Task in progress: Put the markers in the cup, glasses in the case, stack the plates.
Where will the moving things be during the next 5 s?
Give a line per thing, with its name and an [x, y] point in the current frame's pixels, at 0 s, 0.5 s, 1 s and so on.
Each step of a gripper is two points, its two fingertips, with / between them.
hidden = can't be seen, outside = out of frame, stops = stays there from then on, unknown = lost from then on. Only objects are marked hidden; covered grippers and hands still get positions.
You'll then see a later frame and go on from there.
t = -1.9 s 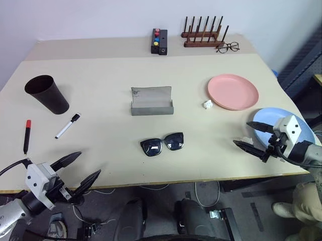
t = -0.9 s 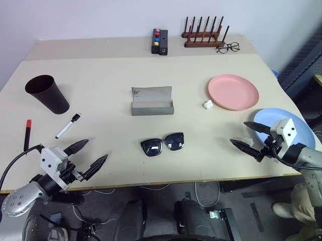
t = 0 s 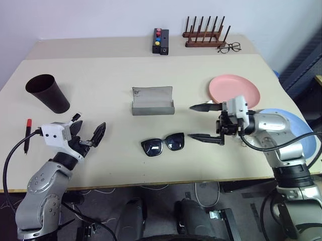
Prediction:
white marker with black cap: [68, 126] [68, 126] [68, 126] [68, 126] [68, 126] [68, 126] [72, 129] [89, 110] [51, 67] [4, 49] [2, 52]
left gripper: [82, 120]/[105, 122] [74, 123]/[97, 130] [73, 120]/[91, 130] [63, 116]/[81, 125] [64, 121]/[82, 128] [72, 125]/[79, 128] [74, 130]/[76, 131] [91, 108]/[93, 110] [51, 63]/[54, 64] [0, 38]/[1, 39] [0, 44]/[1, 44]
right gripper: [189, 108]/[188, 135] [173, 106]/[174, 132] [172, 108]/[173, 133] [170, 109]/[171, 133] [173, 109]/[173, 133] [174, 109]/[174, 134] [173, 108]/[172, 132] [169, 98]/[167, 122] [163, 87]/[160, 111] [163, 78]/[160, 101] [165, 69]/[161, 92]

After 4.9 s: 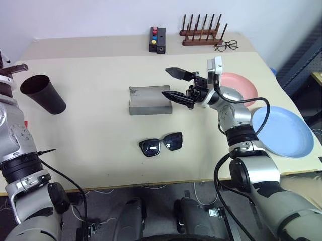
white marker with black cap: [2, 52] hidden [12, 66] [13, 69] hidden [40, 98] [42, 98] stops
left gripper: [0, 43]/[0, 43] [0, 51]/[3, 52] [5, 58]/[9, 58] [9, 65]/[14, 64] [8, 69]/[25, 66] [2, 70]/[19, 61] [0, 107]/[5, 102] [0, 133]/[19, 133] [6, 134]/[33, 137] [10, 135]/[35, 138] [10, 135]/[35, 138]
right gripper: [165, 69]/[161, 92] [163, 70]/[160, 93] [163, 70]/[159, 93] [163, 71]/[159, 93] [164, 71]/[159, 93] [164, 74]/[160, 96] [161, 78]/[158, 101] [158, 82]/[155, 104] [160, 89]/[158, 112] [160, 104]/[162, 128] [159, 109]/[162, 133]

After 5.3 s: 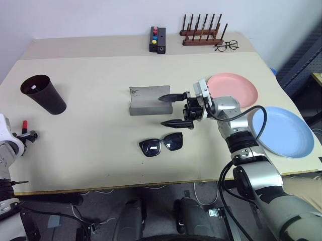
black marker with red cap: [24, 138] [24, 138] [24, 138] [23, 140] [33, 137] [49, 132] [68, 79] hidden hidden hidden [6, 58]
left gripper: [11, 135]/[35, 138] [11, 135]/[35, 138] [14, 135]/[32, 138] [21, 137]/[25, 137] [31, 134]/[36, 135] [49, 129]/[53, 130] [67, 78]/[71, 78] [27, 43]/[29, 43] [0, 42]/[0, 42] [0, 49]/[1, 49] [2, 50]/[7, 49]
right gripper: [158, 99]/[160, 123] [157, 97]/[159, 122] [156, 94]/[158, 119] [156, 94]/[158, 119] [156, 94]/[158, 119] [156, 94]/[158, 119] [159, 88]/[158, 112] [159, 74]/[157, 99] [158, 69]/[156, 94] stops

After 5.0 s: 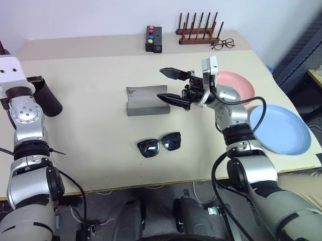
black marker with red cap: [6, 58] [17, 62] [44, 93] [45, 92] [45, 92] [46, 92] [46, 92] [49, 90] stops
gray glasses case: [147, 101] [147, 101] [147, 101] [147, 101] [147, 101] [148, 102] [149, 103] [152, 104] [149, 110] [149, 114] [147, 112]
left gripper: [2, 50]/[7, 49] [5, 53]/[15, 51] [14, 55]/[40, 53] [82, 59]/[105, 70] [130, 93]/[137, 110] [140, 107]/[143, 120] [138, 112]/[141, 118] [141, 114]/[143, 118] [136, 120]/[137, 123] [136, 126]/[138, 129] [136, 122]/[138, 129]
right gripper: [159, 70]/[156, 95] [160, 70]/[157, 94] [163, 72]/[159, 96] [177, 82]/[172, 105] [196, 91]/[189, 113] [201, 92]/[192, 113] [204, 91]/[193, 112] [204, 89]/[193, 109] stops

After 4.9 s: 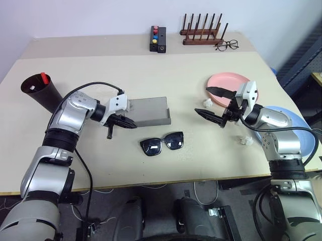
black sunglasses: [162, 144] [162, 144] [162, 144] [162, 144] [162, 144] [163, 141] [168, 140] [155, 106] [144, 102] [142, 109] [145, 114]
left gripper: [135, 123]/[137, 127] [139, 117]/[139, 130] [146, 117]/[144, 130] [155, 124]/[155, 137] [164, 132]/[165, 144] [163, 138]/[164, 144] [169, 138]/[170, 140] [157, 104]/[158, 106] [146, 101]/[147, 104] [143, 108]/[144, 111] [146, 113]/[146, 116]
right gripper: [205, 88]/[194, 109] [205, 88]/[194, 109] [210, 94]/[201, 115] [223, 111]/[217, 133] [235, 127]/[232, 151] [234, 128]/[230, 152] [237, 129]/[231, 153] [230, 124]/[225, 147] [223, 114]/[217, 138] [219, 104]/[213, 128] [218, 103]/[212, 126]

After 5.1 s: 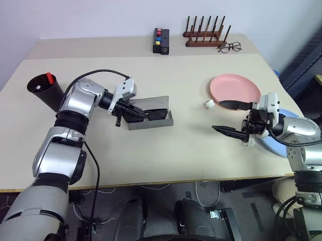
gray glasses case: [149, 113] [149, 114] [149, 114] [149, 114] [149, 120] [150, 125] stops
left gripper: [146, 114]/[147, 117] [147, 110]/[146, 127] [146, 91]/[146, 93] [143, 89]/[144, 91] [144, 105]/[144, 107] [144, 113]/[145, 115] [149, 112]/[149, 114] [153, 111]/[153, 113] [164, 100]/[167, 109] [175, 104]/[180, 123] [182, 109]/[187, 135]
right gripper: [217, 103]/[211, 126] [218, 104]/[211, 127] [216, 102]/[210, 126] [214, 101]/[208, 125] [215, 103]/[209, 126] [217, 104]/[210, 127] [219, 104]/[211, 126] [221, 104]/[213, 126] [243, 113]/[230, 130] [267, 126]/[250, 138] [282, 133]/[262, 143]

